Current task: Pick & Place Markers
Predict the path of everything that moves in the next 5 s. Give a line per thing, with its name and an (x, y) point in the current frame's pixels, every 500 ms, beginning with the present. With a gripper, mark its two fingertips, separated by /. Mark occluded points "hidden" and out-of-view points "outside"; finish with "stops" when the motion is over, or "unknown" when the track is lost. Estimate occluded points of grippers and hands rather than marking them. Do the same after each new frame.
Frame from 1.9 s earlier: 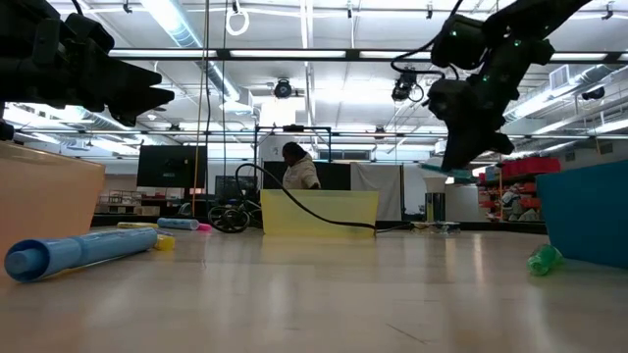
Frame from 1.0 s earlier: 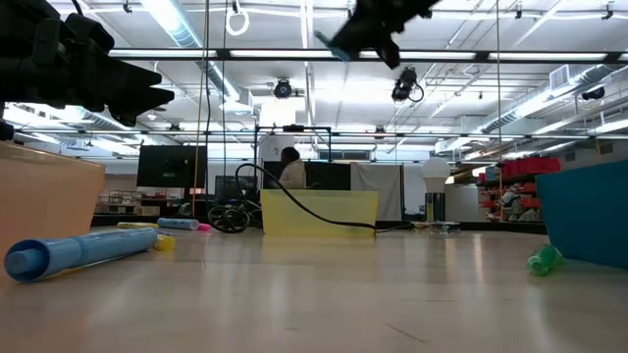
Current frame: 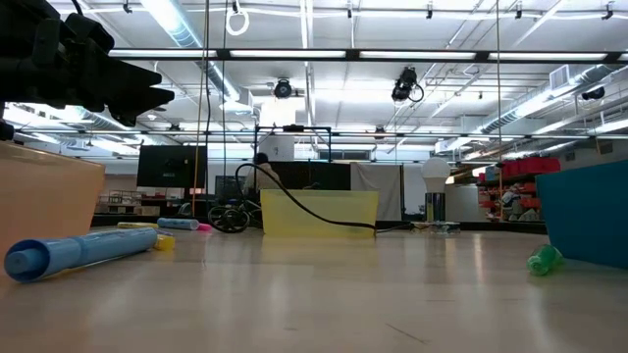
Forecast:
robot's left gripper: (174, 98)/(162, 82) (172, 93)/(155, 72) (172, 0)/outside outside outside outside outside outside outside outside outside

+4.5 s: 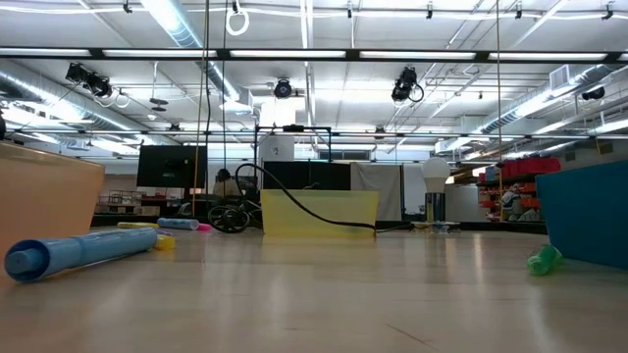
robot's left gripper: outside outside outside outside outside outside outside outside outside outside (29, 107)/(64, 90)

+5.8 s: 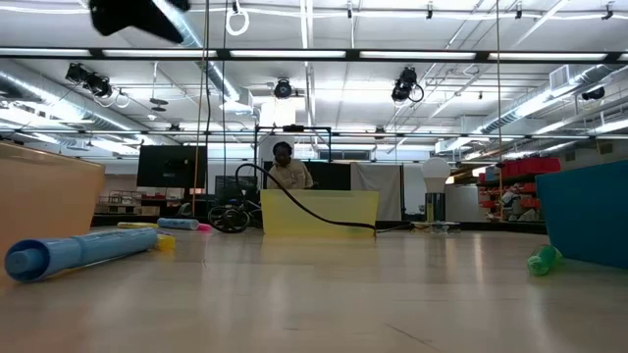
robot's left gripper: (185, 40)/(191, 9) outside outside outside outside outside outside outside outside outside outside
robot's right gripper: outside outside outside outside outside outside (547, 47)/(478, 65) (569, 98)/(491, 113) (578, 163)/(494, 171) (563, 222)/(479, 222) (552, 260)/(478, 254)

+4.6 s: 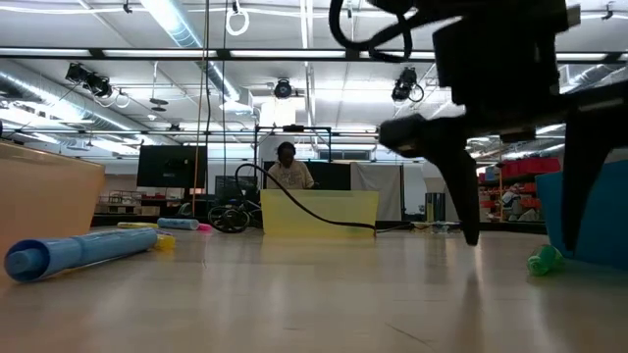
green marker: (545, 260) (542, 260) (529, 254) (500, 158) (476, 48) (471, 2) hidden hidden hidden hidden hidden
robot's right gripper: (563, 241)/(478, 238) (547, 259)/(488, 254) (530, 255)/(528, 255) (498, 163)/(497, 163) (472, 45)/(471, 45) outside outside outside outside outside outside

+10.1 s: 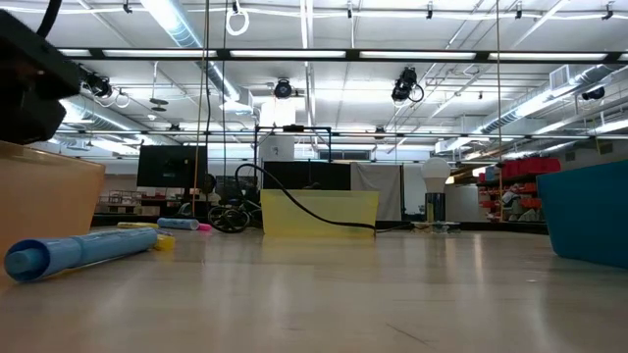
robot's left gripper: outside outside (80, 46)/outside outside outside outside outside outside (174, 36)/(135, 16) (195, 97)/(155, 86) (188, 146)/(147, 135)

